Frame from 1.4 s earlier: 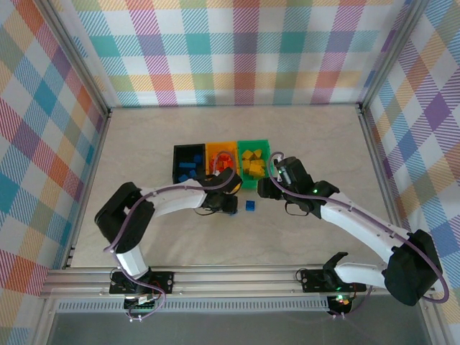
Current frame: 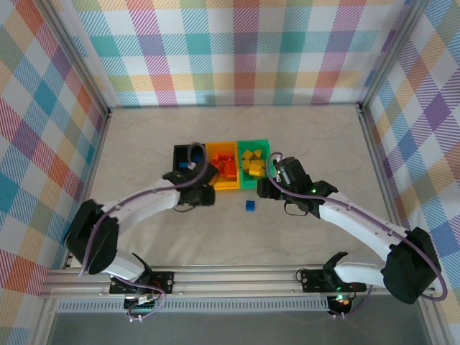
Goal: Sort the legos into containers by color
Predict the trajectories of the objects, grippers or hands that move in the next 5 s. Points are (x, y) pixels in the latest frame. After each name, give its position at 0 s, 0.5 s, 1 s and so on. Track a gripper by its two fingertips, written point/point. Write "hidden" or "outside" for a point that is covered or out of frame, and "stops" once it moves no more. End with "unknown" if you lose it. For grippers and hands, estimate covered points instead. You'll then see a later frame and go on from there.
square blue lego brick: (250, 206) (250, 206) hidden hidden hidden hidden hidden (184, 171) stops
robot's left gripper: (201, 198)/(209, 198) (190, 166)/(199, 164) (183, 165)/(207, 158) (170, 196)/(193, 187) (165, 202)/(188, 192) (158, 206)/(181, 195) (156, 208)/(180, 197) (158, 193)/(181, 181) (138, 177)/(164, 170) (141, 177)/(165, 173) (140, 173)/(165, 168)
robot's right gripper: (260, 186)/(276, 186) (260, 191)/(276, 191) (249, 205)/(266, 203) (242, 201)/(255, 200) (241, 202)/(248, 201) (193, 161)/(200, 160) (185, 151)/(200, 148) (221, 158)/(245, 155) (260, 166)/(285, 168) (285, 163)/(310, 169) (301, 167)/(327, 168)

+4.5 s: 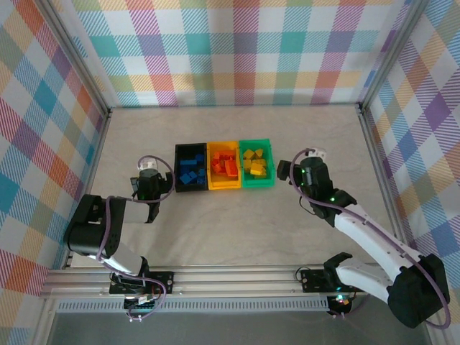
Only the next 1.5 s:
robot's right gripper: (285, 163)/(310, 169) (300, 167)/(326, 168) (307, 168)/(331, 169) (305, 167)/(329, 168)

